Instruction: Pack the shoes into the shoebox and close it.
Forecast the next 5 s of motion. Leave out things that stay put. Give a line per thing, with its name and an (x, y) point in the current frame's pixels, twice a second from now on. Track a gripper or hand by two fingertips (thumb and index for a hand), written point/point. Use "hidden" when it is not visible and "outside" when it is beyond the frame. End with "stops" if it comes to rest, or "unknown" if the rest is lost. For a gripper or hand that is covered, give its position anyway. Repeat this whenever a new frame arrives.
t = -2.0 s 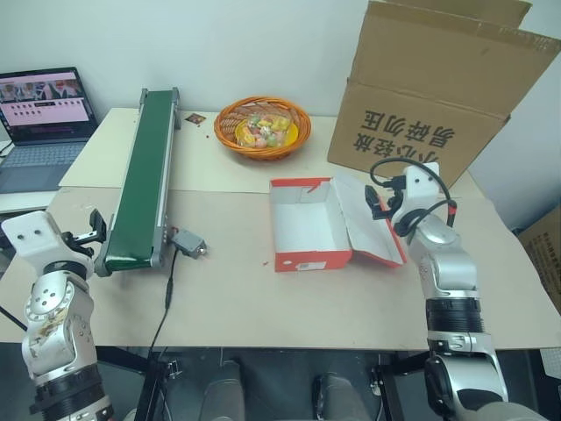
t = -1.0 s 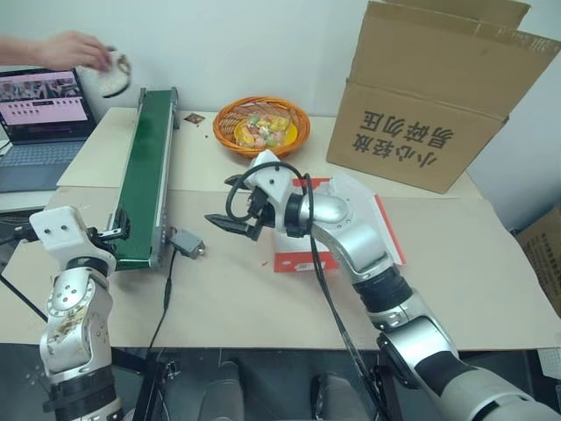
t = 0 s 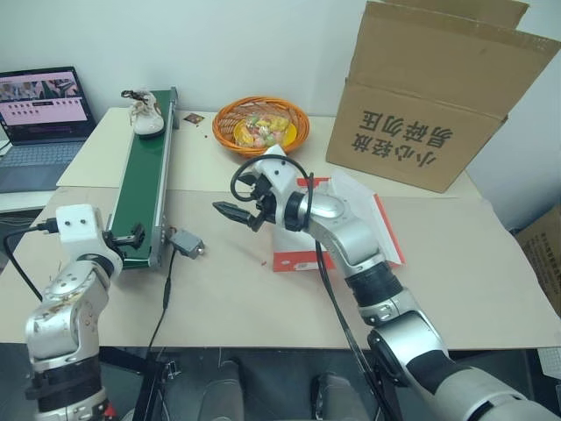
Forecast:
white sneaker: (146, 114) (141, 136) (137, 161) (129, 192) (128, 212) (134, 215) (140, 210) (159, 192) (196, 167) (213, 160) (225, 157)
left gripper: (93, 221)/(139, 224) (99, 218)/(145, 225) (70, 194)/(118, 198) (81, 197)/(128, 203) (105, 218)/(144, 224) (113, 221)/(131, 227) (119, 216)/(137, 222) (137, 201)/(154, 206) (173, 183)/(191, 186) (189, 178)/(207, 182) (199, 176)/(217, 180)
right gripper: (212, 204)/(236, 178) (214, 203)/(238, 178) (223, 208)/(245, 181) (222, 207)/(246, 181) (213, 182)/(244, 157) (215, 166)/(249, 144) (219, 159)/(253, 139) (224, 160)/(256, 143) (229, 165)/(246, 163) (226, 153)/(236, 163) (223, 148)/(232, 160)

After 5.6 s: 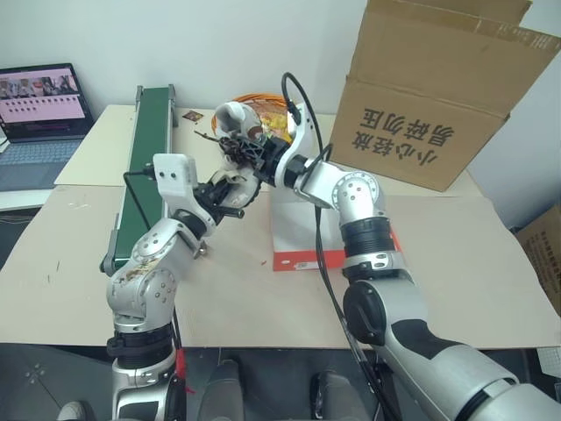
white sneaker: (238, 153) (258, 140) (317, 123) (308, 198) (308, 215) stops
white sneaker: hidden hidden hidden hidden hidden hidden hidden (9, 60) (98, 74) (151, 100) (148, 121)
left gripper: (212, 174)/(230, 179) (222, 168)/(247, 176) (235, 181)/(255, 185) (240, 185)/(259, 189) (238, 185)/(258, 189) (237, 184)/(257, 188) (209, 190)/(230, 193) (139, 205)/(162, 205) (105, 212)/(137, 210) (103, 211)/(146, 208) (108, 214)/(151, 214)
right gripper: (220, 142)/(226, 156) (239, 124)/(246, 140) (296, 110)/(304, 123) (286, 191)/(296, 195) (289, 208)/(299, 206) (286, 207)/(299, 200) (275, 201)/(292, 186) (252, 209)/(276, 185) (229, 216)/(253, 184) (226, 208)/(249, 177) (231, 207)/(256, 179)
human hand: outside outside outside outside outside outside outside outside (78, 77)/(89, 63) (138, 93)/(147, 82) outside

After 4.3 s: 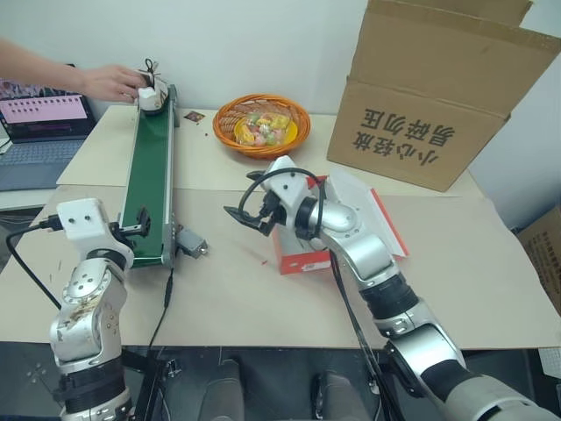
white sneaker: (153, 93) (149, 111) (146, 134) (142, 159) (139, 189) (141, 211) (144, 164) (201, 168) (228, 170) (225, 167) (219, 161)
left gripper: (101, 210)/(144, 207) (105, 211)/(149, 210) (112, 218)/(155, 218) (118, 223)/(160, 225) (121, 224)/(163, 225) (131, 216)/(161, 220) (136, 178)/(166, 182) (190, 176)/(218, 184) (215, 176)/(242, 186) (213, 175)/(240, 185) (208, 171)/(238, 181)
right gripper: (224, 208)/(246, 175) (231, 209)/(254, 180) (232, 203)/(258, 177) (234, 194)/(261, 170) (237, 188)/(264, 163) (239, 182)/(267, 159) (234, 167)/(266, 150) (231, 167)/(254, 178) (229, 153)/(244, 176) (223, 145)/(235, 165) (229, 148)/(236, 160)

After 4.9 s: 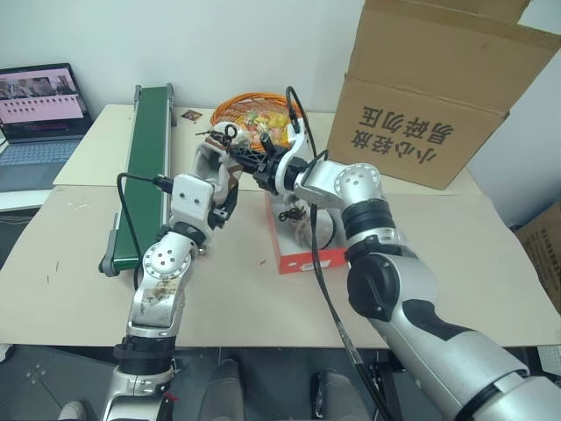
white sneaker: (309, 218) (309, 218) (309, 218) (309, 218) (309, 218) (305, 221) (293, 222) (282, 223) (271, 225) (277, 222) (286, 221)
white sneaker: (220, 163) (214, 152) (216, 146) (280, 104) (298, 202) (293, 222) (280, 229) (269, 231) (257, 232) (262, 228) (269, 227)
red shoebox: (326, 222) (326, 222) (326, 222) (326, 222) (326, 222) (324, 223) (312, 224) (299, 225) (287, 226) (292, 225) (300, 225)
left gripper: (210, 172)/(238, 182) (201, 166)/(238, 176) (204, 169)/(245, 185) (217, 178)/(254, 196) (217, 181)/(253, 198) (218, 183)/(254, 200) (217, 184)/(253, 201) (218, 185)/(253, 202) (218, 185)/(253, 203) (215, 186)/(252, 204) (212, 188)/(249, 204)
right gripper: (230, 151)/(237, 162) (225, 135)/(235, 150) (231, 132)/(238, 147) (292, 89)/(299, 102) (299, 184)/(309, 192) (289, 208)/(301, 208) (276, 214)/(288, 212) (264, 216)/(277, 214) (252, 218)/(266, 217) (243, 208)/(255, 208) (288, 177)/(295, 180)

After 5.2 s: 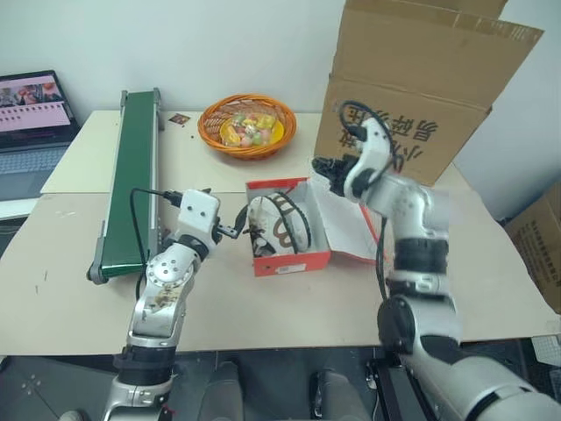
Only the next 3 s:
red shoebox: (302, 225) (303, 225) (305, 225) (309, 219) (309, 201) (297, 210) (285, 218)
left gripper: (210, 189)/(248, 204) (216, 196)/(246, 221) (227, 230)/(243, 268) (224, 219)/(240, 257) (229, 220)/(245, 259) (230, 220)/(248, 256) (231, 219)/(252, 253)
right gripper: (312, 162)/(317, 168) (366, 204)/(371, 211) (328, 283)/(334, 288) (343, 261)/(350, 257) (351, 214)/(356, 210) (296, 201)/(303, 198) (242, 189)/(251, 186)

